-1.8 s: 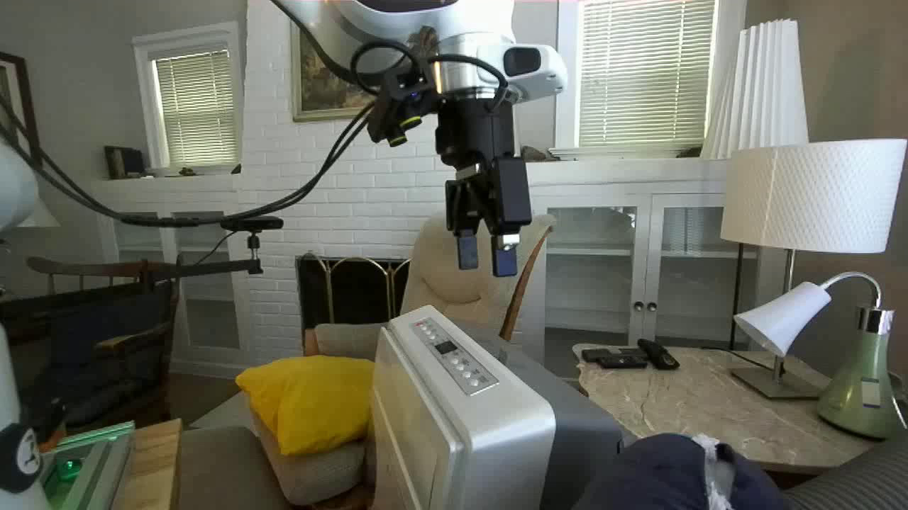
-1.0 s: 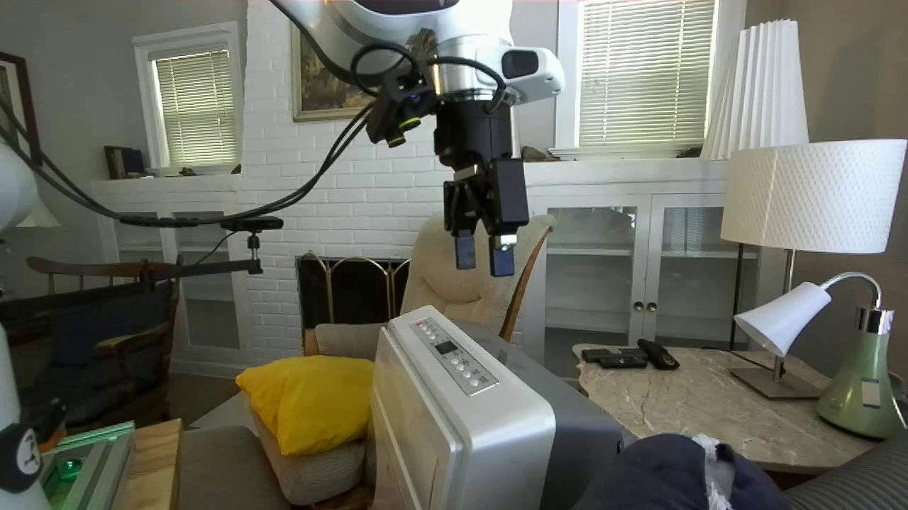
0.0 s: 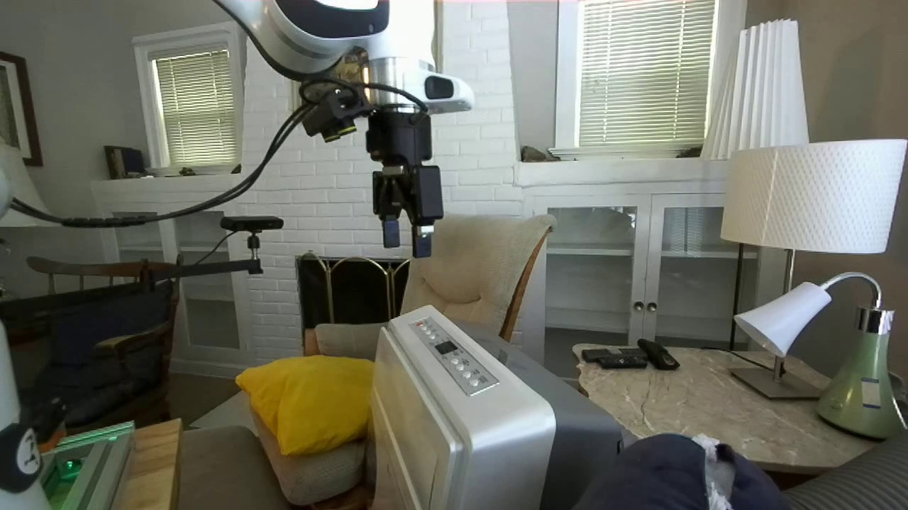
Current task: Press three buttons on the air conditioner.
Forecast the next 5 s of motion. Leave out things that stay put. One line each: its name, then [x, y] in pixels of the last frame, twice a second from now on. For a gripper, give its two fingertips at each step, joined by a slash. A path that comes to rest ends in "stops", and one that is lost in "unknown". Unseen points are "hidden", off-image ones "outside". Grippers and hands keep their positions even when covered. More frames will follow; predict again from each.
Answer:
gripper: [422, 257]/[394, 249] [389, 225]/[358, 221] [367, 206]/[335, 205] [373, 210]/[346, 207] [391, 233]/[369, 227] [405, 254]/[385, 246] [407, 259]/[387, 251] [407, 260]/[387, 252] [401, 271]/[386, 262] [404, 280]/[400, 276] [413, 286]/[413, 286]

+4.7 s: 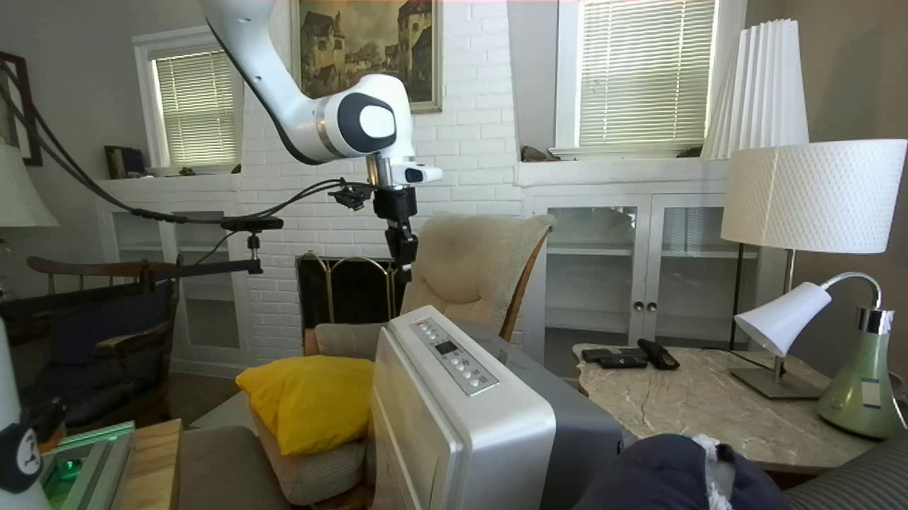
gripper: [407, 281]/[405, 280] [417, 289]/[417, 289] [428, 299]/[428, 299] [429, 306]/[428, 306] [423, 312]/[422, 312] [419, 315]/[419, 315] [417, 319]/[417, 319] [416, 320]/[416, 320] [418, 319]/[418, 319] stops

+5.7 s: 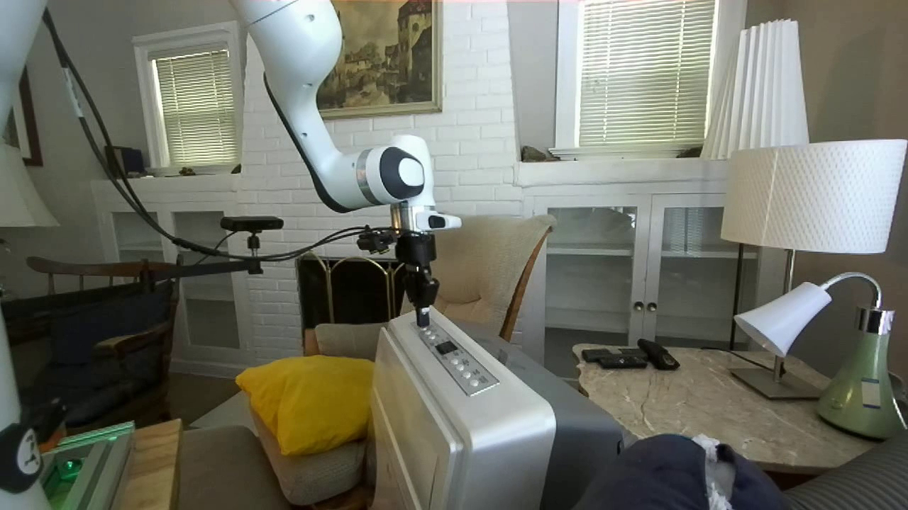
gripper: [424, 324]/[424, 324] [424, 326]/[424, 326] [424, 326]/[424, 326] [431, 312]/[431, 312] [432, 304]/[432, 304] [425, 313]/[425, 313] [418, 315]/[418, 315] [419, 319]/[419, 319] [420, 326]/[419, 326] stops

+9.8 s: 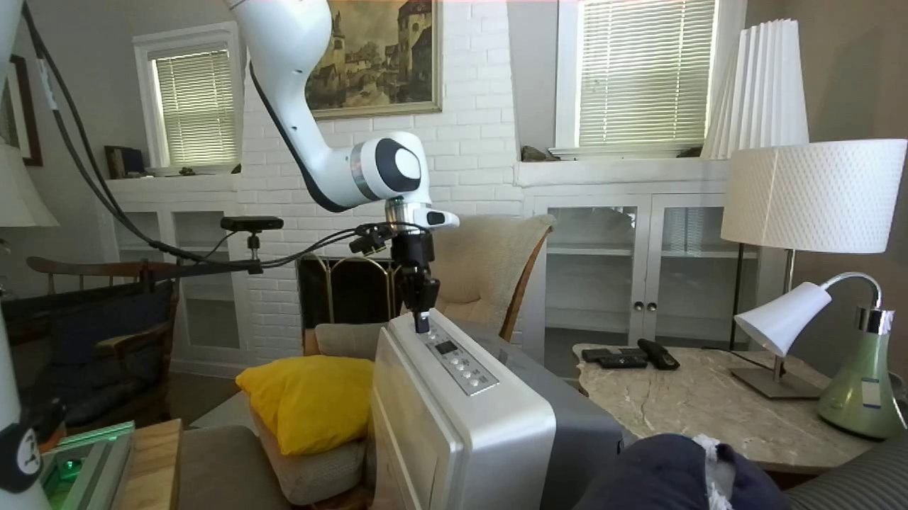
gripper: [423, 331]/[423, 331] [423, 335]/[423, 335] [426, 334]/[425, 334] [428, 335]/[427, 335] [428, 335]/[427, 335] [428, 335]/[428, 335] [433, 329]/[433, 329] [434, 326]/[434, 326] [433, 324]/[433, 324] [438, 316]/[436, 316] [448, 286]/[435, 288]

